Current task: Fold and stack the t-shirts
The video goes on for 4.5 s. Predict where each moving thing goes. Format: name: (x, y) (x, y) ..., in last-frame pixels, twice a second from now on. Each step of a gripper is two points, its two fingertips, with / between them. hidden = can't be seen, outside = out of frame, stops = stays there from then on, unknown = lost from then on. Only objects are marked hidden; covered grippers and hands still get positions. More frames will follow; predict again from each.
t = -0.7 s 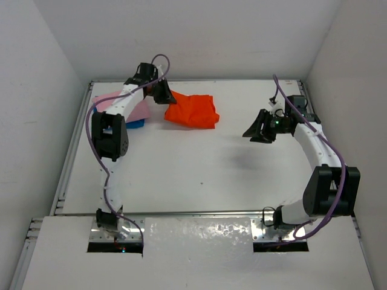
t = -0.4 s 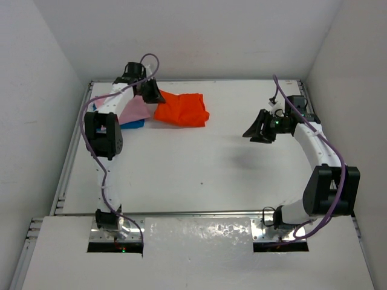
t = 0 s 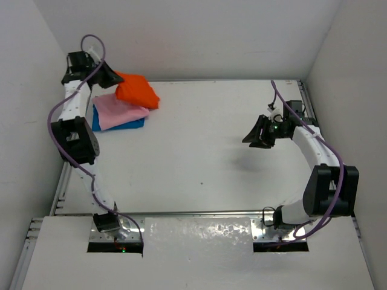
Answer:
orange t-shirt: (137, 91) (130, 98) stops
left gripper: (122, 82)/(124, 80) (106, 115)/(116, 107) (95, 109)/(108, 97) (99, 90)/(106, 83) (109, 85)/(110, 83) (117, 103)/(119, 100) (118, 93)/(125, 87) (153, 115)/(167, 110) (176, 128)/(194, 124) (178, 124)/(195, 119)
right gripper: (242, 142)/(249, 146) (242, 141)/(249, 145) (242, 139)/(249, 144) (242, 139)/(249, 143) (242, 137)/(249, 142) (242, 136)/(249, 140) (240, 133)/(251, 141) (240, 132)/(256, 142) stops

